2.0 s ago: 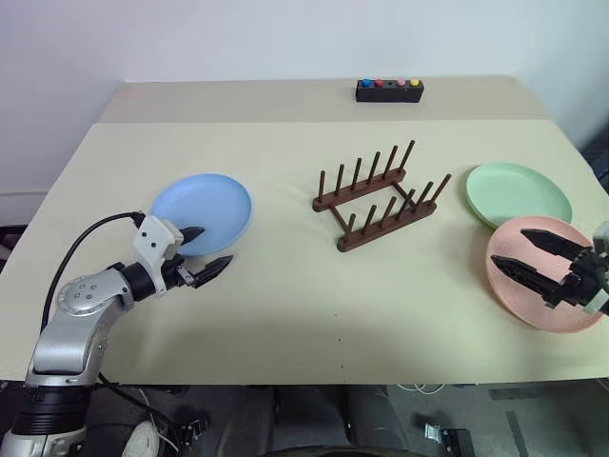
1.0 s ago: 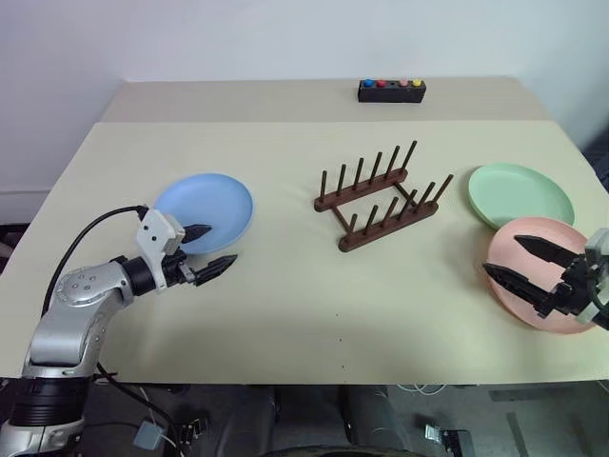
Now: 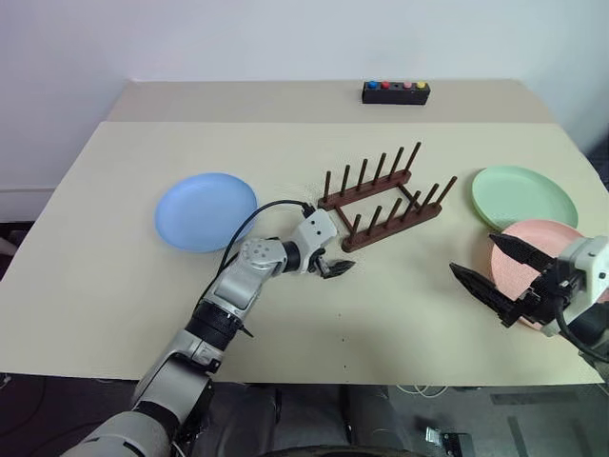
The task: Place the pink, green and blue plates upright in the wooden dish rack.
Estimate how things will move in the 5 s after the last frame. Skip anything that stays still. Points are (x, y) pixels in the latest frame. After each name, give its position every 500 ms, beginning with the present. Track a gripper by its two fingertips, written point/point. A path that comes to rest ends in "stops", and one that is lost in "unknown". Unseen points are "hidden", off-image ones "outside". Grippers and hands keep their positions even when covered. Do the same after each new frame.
wooden dish rack: (380, 202) (388, 204) (391, 233) (404, 252) (405, 253) (406, 253) (406, 253) (406, 253) (404, 237) (399, 221) (397, 211)
pink plate: (547, 274) (547, 274) (547, 274) (547, 274) (547, 274) (547, 274) (547, 274) (547, 274) (547, 274) (554, 273) (560, 275)
left gripper: (335, 232)/(356, 263) (352, 246)/(361, 253) (338, 261)/(344, 277) (341, 274)/(345, 292) (333, 268)/(337, 298) (310, 277)/(313, 294) (336, 305)/(337, 308) (344, 296)/(346, 300) (345, 275)/(347, 278) (345, 257)/(347, 261) (344, 246)/(345, 250)
right gripper: (449, 264)/(488, 235) (445, 265)/(483, 236) (462, 272)/(500, 242) (467, 280)/(504, 250) (471, 288)/(507, 259) (485, 308)/(499, 298) (461, 315)/(462, 312) (459, 296)/(461, 293) (452, 280)/(453, 277) (443, 259)/(445, 256) (441, 248)/(442, 245)

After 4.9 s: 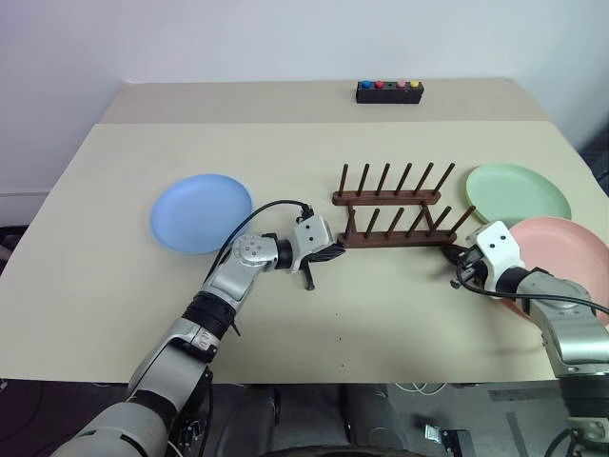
pink plate: (559, 274) (561, 276) (566, 278) (567, 277) (567, 266) (562, 201) (520, 146) (482, 108) (482, 119) (482, 131) (480, 144)
left gripper: (344, 247)/(345, 250) (344, 243)/(345, 247) (332, 272)/(333, 275) (338, 276)/(339, 280) (342, 279)/(343, 282) (343, 278)/(344, 282) (339, 266)/(339, 270) (336, 257)/(336, 261) (333, 257)/(333, 261) (331, 257)/(331, 261) (329, 252)/(329, 256)
right gripper: (441, 248)/(442, 246) (441, 248)/(442, 245) (455, 275)/(485, 251) (472, 288)/(508, 270) (497, 295)/(518, 282) (518, 252)/(525, 243) (505, 181)/(512, 176) (493, 127)/(498, 124) (497, 134)/(502, 131) (501, 141)/(506, 138) (502, 149)/(507, 147)

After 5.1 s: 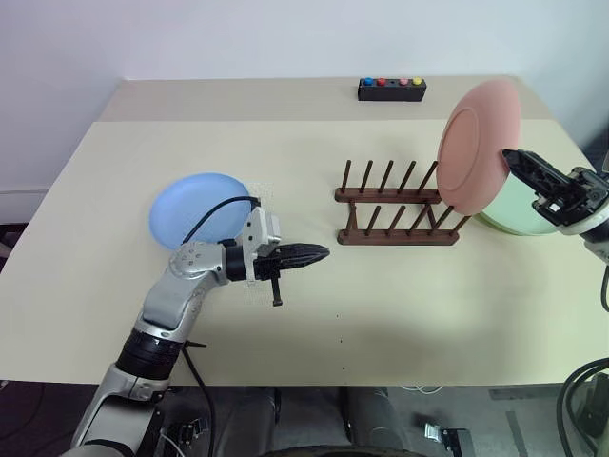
pink plate: (479, 147) (471, 166) (470, 176) stops
green plate: (518, 196) (518, 196) (518, 196) (518, 196) (509, 192) (524, 189) (491, 134) (445, 65) (415, 59) (436, 97) (432, 126)
left gripper: (329, 249)/(329, 253) (329, 240)/(330, 244) (329, 242)/(329, 246) (325, 243)/(325, 247) (327, 238)/(327, 242) (324, 242)/(324, 246) (314, 236)/(314, 240) (302, 230)/(303, 234) (297, 227)/(298, 230) (298, 227)/(299, 231) (302, 229)/(303, 232)
right gripper: (501, 151)/(506, 149) (501, 156)/(507, 154) (511, 156)/(515, 153) (533, 223)/(559, 206) (491, 243)/(525, 217) (505, 226)/(515, 218) (475, 181)/(488, 172) (433, 121)/(452, 110) (411, 102)/(432, 94) (434, 121)/(447, 119) (432, 145)/(444, 144)

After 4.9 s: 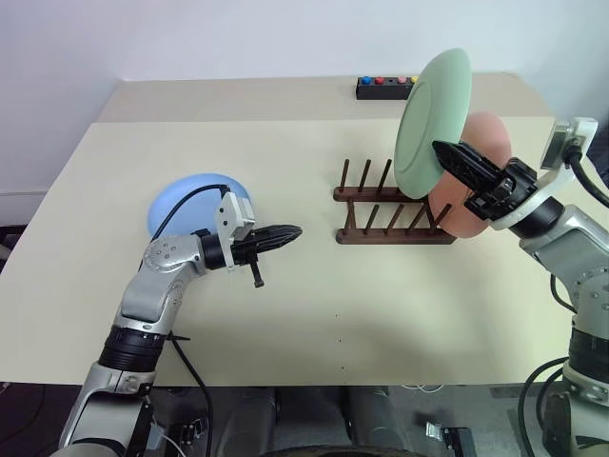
green plate: (433, 124) (429, 135) (426, 149) (423, 164) (421, 175) stops
blue plate: (201, 213) (201, 213) (201, 213) (201, 213) (201, 213) (201, 213) (201, 213) (201, 213) (206, 208) (262, 109) (342, 81)
left gripper: (302, 228)/(303, 232) (303, 229)/(304, 233) (303, 230)/(304, 234) (303, 230)/(304, 234) (304, 230)/(304, 234) (230, 179)/(255, 201) (157, 174)/(189, 184) (141, 203)/(171, 210) (162, 202)/(167, 200) (202, 107)/(206, 109) (273, 67)/(276, 70)
right gripper: (432, 143)/(444, 142) (430, 153)/(442, 152) (430, 162)/(449, 153) (430, 170)/(455, 153) (432, 172)/(466, 142) (404, 216)/(431, 156) (388, 253)/(405, 188) (384, 255)/(400, 189) (385, 257)/(400, 189) (374, 216)/(396, 146) (353, 186)/(361, 125)

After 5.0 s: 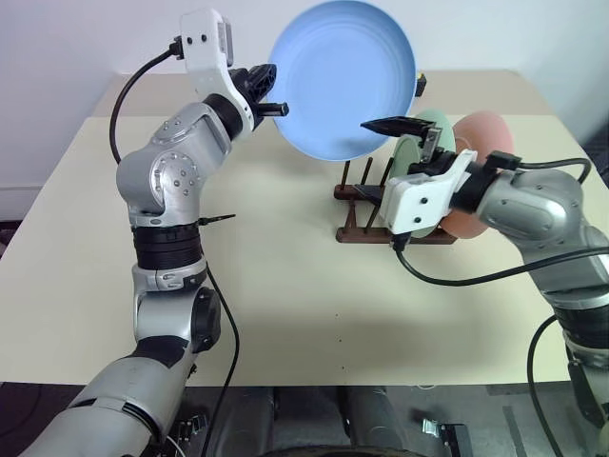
blue plate: (342, 81) (358, 83) (364, 84) (374, 20) (350, 48) (357, 91) (364, 118) (361, 128) (356, 132) (359, 138) (362, 144)
left gripper: (273, 67)/(276, 70) (290, 65)/(293, 68) (227, 56)/(255, 43) (232, 159)/(265, 169) (264, 205)/(291, 230) (273, 209)/(298, 237) (275, 209)/(301, 238) (275, 210)/(301, 238) (277, 210)/(303, 239) stops
right gripper: (353, 186)/(361, 125) (353, 177)/(354, 150) (351, 173)/(348, 165) (340, 98)/(346, 88) (332, 79)/(343, 72) (351, 93)/(360, 91) (358, 115)/(367, 114) (355, 125)/(364, 125) (351, 128)/(359, 128) (355, 132)/(364, 133) (359, 137)/(367, 138)

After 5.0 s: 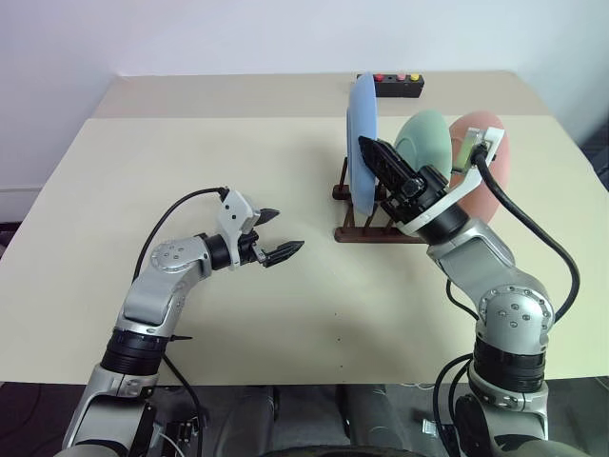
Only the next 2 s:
blue plate: (362, 144) (365, 155) (369, 166) (371, 173) (371, 173)
left gripper: (280, 211)/(305, 242) (280, 211)/(305, 242) (280, 211)/(305, 242) (265, 205)/(291, 236) (227, 197)/(255, 228)
right gripper: (359, 137)/(367, 138) (368, 154)/(387, 145) (378, 170)/(407, 151) (427, 209)/(466, 176) (519, 267)/(559, 237)

